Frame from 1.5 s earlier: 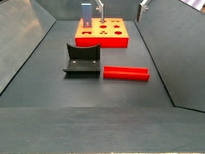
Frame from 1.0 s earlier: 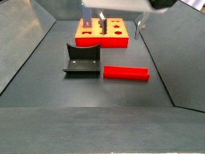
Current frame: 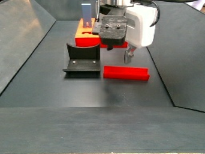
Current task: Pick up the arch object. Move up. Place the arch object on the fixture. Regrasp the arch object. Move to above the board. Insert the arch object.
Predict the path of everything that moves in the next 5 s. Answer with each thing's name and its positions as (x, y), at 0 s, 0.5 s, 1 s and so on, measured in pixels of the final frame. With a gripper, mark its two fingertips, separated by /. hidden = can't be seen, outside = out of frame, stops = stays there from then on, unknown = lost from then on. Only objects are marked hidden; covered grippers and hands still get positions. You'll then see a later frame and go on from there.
red arch-shaped bar: (126, 73) (126, 73) (126, 73) (126, 73) (126, 73) (126, 73) (126, 73) (125, 71) (125, 70) (125, 66) (127, 57)
gripper: (110, 50)/(126, 62) (113, 55)/(126, 68) (117, 57)/(123, 72) (119, 61)/(123, 77) (124, 65)/(128, 82) (129, 68)/(133, 84) (124, 67)/(126, 83) (123, 69)/(124, 76) (122, 68)/(124, 75) (123, 65)/(124, 72) (125, 56)/(126, 63)

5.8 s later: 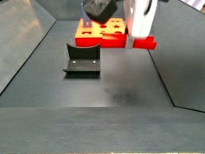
red arch-shaped bar: (129, 41) (129, 24) (122, 16) (109, 13) (96, 10) (88, 10) (84, 13) (83, 21) (84, 36) (84, 46) (83, 49)
gripper: (126, 40)/(128, 47) (129, 25)/(131, 31) (117, 15)/(121, 20) (102, 10)/(110, 14) (91, 8)/(101, 12) (80, 13)/(91, 17) (75, 14)/(87, 16) (76, 14)/(88, 14) (79, 32)/(90, 32) (78, 49)/(88, 49) (78, 50)/(88, 50)

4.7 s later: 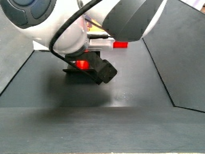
gripper: (78, 50)/(88, 50) (72, 49)/(94, 50) (68, 35)/(93, 35) (65, 19)/(92, 19) outside outside outside outside outside outside (68, 2)/outside

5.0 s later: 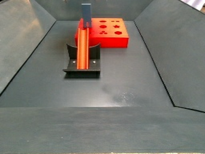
red arch-shaped bar: (83, 49) (83, 49) (83, 49) (79, 42) (70, 25) (71, 10) (100, 2) hidden hidden (107, 3) (101, 5)
gripper: (68, 2)/outside (71, 24)/(95, 22) (73, 39)/(95, 38) (73, 31)/(83, 31) (64, 12)/(77, 11) outside outside outside outside outside outside

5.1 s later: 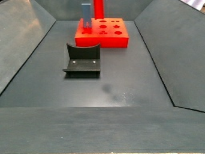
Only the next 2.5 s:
red arch-shaped bar: (99, 5) (91, 8) (83, 15) (83, 16) (85, 16) (84, 17)
gripper: outside outside (75, 2)/(85, 2) (76, 5)/(85, 4) (79, 5)/(88, 5) (78, 15)/(87, 15)

